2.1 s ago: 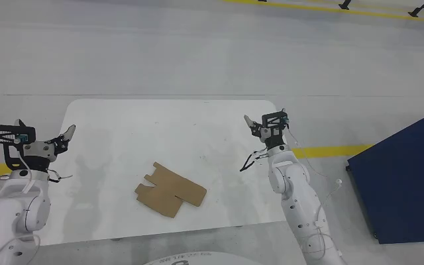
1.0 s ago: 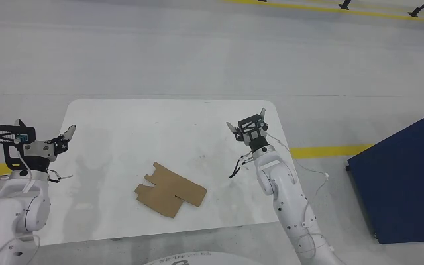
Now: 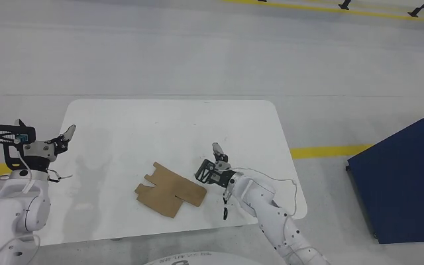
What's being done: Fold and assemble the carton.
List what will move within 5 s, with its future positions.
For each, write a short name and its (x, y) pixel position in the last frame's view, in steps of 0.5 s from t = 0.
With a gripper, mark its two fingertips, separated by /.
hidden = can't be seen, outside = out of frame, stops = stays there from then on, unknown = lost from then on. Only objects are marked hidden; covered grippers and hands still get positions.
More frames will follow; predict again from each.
brown cardboard carton: (170, 189) (170, 189) (168, 191) (162, 198) (154, 207) (151, 211) stops
left gripper: (75, 125)/(19, 119) (75, 125)/(19, 119) (75, 125)/(19, 119) (75, 125)/(19, 119) (75, 125)/(19, 119) (75, 125)/(19, 119) (79, 137)/(26, 121) (86, 146)/(36, 127) (100, 173)/(62, 149) (111, 211)/(90, 179) (118, 234)/(108, 204)
right gripper: (195, 175)/(215, 143) (182, 179)/(195, 144) (176, 180)/(186, 144) (170, 190)/(178, 154) (165, 200)/(172, 164) (171, 192)/(182, 157) (177, 186)/(194, 152) stops

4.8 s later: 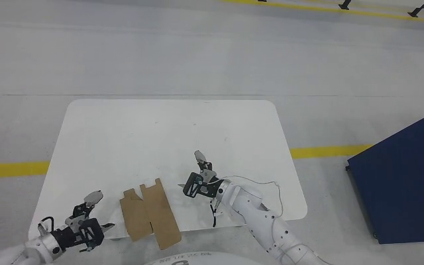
brown cardboard carton: (150, 213) (150, 213) (150, 213) (147, 209) (144, 205) (130, 193) (139, 196) (149, 196) (151, 195) (174, 167) (199, 136)
left gripper: (115, 225)/(101, 192) (124, 249)/(119, 221) (133, 242)/(134, 232) (132, 238)/(132, 231) (131, 234)/(131, 231) (112, 211)/(110, 208) (115, 207)/(113, 205) (124, 204)/(123, 202) (121, 201)/(119, 199) (96, 210)/(81, 175) (97, 215)/(80, 174)
right gripper: (178, 185)/(197, 151) (178, 185)/(197, 151) (178, 185)/(197, 151) (178, 185)/(197, 151) (178, 185)/(197, 151) (177, 187)/(194, 152) (171, 200)/(179, 157) (165, 198)/(166, 176) (161, 195)/(160, 189) (180, 171)/(180, 168) (199, 144)/(201, 141)

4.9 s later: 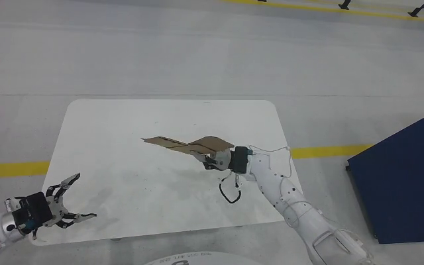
brown cardboard carton: (191, 145) (232, 101) (215, 109) (220, 79) (227, 81) (240, 58) (239, 53) (217, 74) (209, 83) (208, 89) (200, 114)
left gripper: (97, 215)/(80, 174) (97, 215)/(80, 174) (97, 215)/(80, 174) (97, 215)/(80, 174) (97, 215)/(80, 174) (97, 215)/(80, 174) (97, 215)/(80, 174) (97, 215)/(80, 174) (96, 212)/(79, 171) (95, 207)/(77, 165) (92, 197)/(76, 152)
right gripper: (191, 152)/(193, 148) (230, 115)/(233, 113) (215, 123)/(218, 120) (225, 91)/(227, 90) (230, 87)/(233, 84) (243, 74)/(244, 71) (243, 73)/(244, 70) (225, 88)/(226, 86) (218, 94)/(220, 92) (216, 100)/(218, 98) (203, 123)/(206, 121)

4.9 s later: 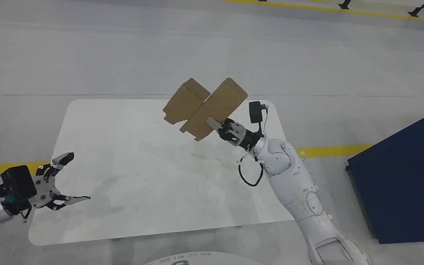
brown cardboard carton: (204, 109) (184, 131) (172, 150) (172, 162) (168, 161) (166, 156) (155, 136) (154, 129) (160, 137) (162, 144) (162, 151)
left gripper: (91, 197)/(74, 154) (99, 193)/(87, 146) (116, 187)/(111, 139) (140, 180)/(140, 137) (152, 171)/(152, 141) (158, 159)/(156, 148) (145, 143)/(142, 139) (142, 141)/(139, 135) (146, 152)/(143, 140) (144, 164)/(141, 143) (143, 173)/(140, 147)
right gripper: (207, 119)/(209, 117) (190, 140)/(192, 136) (182, 159)/(183, 154) (182, 169)/(182, 165) (179, 170)/(181, 164) (179, 167)/(184, 157) (186, 171)/(204, 143) (188, 167)/(210, 130) (185, 159)/(200, 133) (184, 155)/(191, 143) (183, 156)/(185, 151)

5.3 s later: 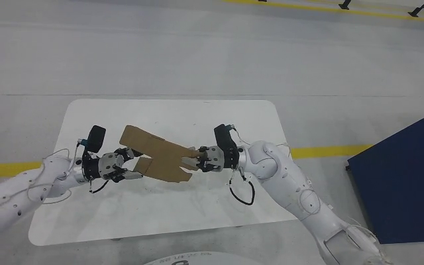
brown cardboard carton: (161, 156) (162, 157) (160, 153) (151, 140) (155, 146) (159, 152) (155, 152) (150, 152) (151, 158) (155, 163) (157, 156)
left gripper: (142, 176)/(140, 151) (150, 167)/(147, 160) (146, 162)/(144, 156) (137, 147)/(133, 141) (141, 149)/(138, 142) (146, 151)/(143, 143) (140, 145)/(136, 138) (131, 146)/(128, 138) (131, 152)/(128, 144) (134, 156)/(132, 149) (130, 170)/(127, 150)
right gripper: (182, 160)/(185, 154) (182, 161)/(185, 155) (185, 159)/(188, 150) (194, 155)/(201, 130) (185, 167)/(194, 135) (177, 179)/(188, 140) (173, 181)/(185, 139) (193, 153)/(221, 120) (182, 156)/(210, 122) (184, 166)/(190, 137) (184, 159)/(189, 139)

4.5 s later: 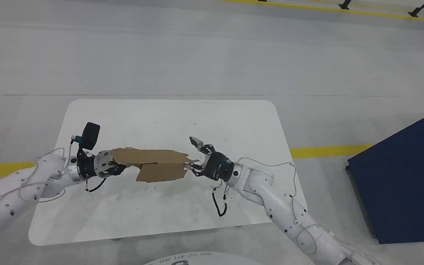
brown cardboard carton: (155, 163) (157, 156) (159, 149) (159, 146) (156, 148) (155, 150) (155, 153) (156, 155) (155, 158) (154, 160) (154, 161)
left gripper: (134, 156)/(132, 149) (130, 170)/(127, 150) (126, 184)/(123, 151) (125, 196)/(123, 153) (131, 200)/(130, 157) (141, 183)/(140, 157) (143, 177)/(142, 156) (148, 173)/(147, 156) (150, 169)/(149, 160) (148, 171)/(147, 167) (147, 176)/(146, 172)
right gripper: (184, 166)/(190, 137) (184, 159)/(189, 139) (185, 151)/(187, 141) (184, 147)/(185, 142) (181, 148)/(183, 144) (180, 152)/(182, 147) (179, 153)/(181, 148) (178, 153)/(179, 149) (177, 154)/(178, 151) stops

